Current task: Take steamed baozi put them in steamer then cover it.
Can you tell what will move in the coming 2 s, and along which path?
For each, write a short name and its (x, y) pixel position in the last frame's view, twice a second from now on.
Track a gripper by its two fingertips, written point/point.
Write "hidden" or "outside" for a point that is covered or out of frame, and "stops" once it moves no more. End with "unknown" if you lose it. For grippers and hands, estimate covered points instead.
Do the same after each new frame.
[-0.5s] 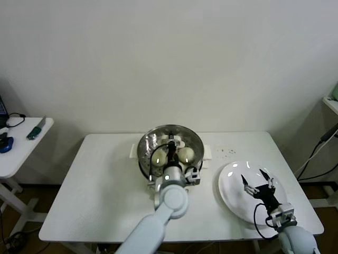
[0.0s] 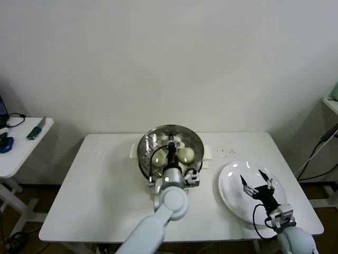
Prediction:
robot's left gripper: (170, 134)/(170, 135) (169, 131)/(169, 138) (161, 130)/(164, 145) (136, 132)/(147, 146) (94, 151)/(116, 159)

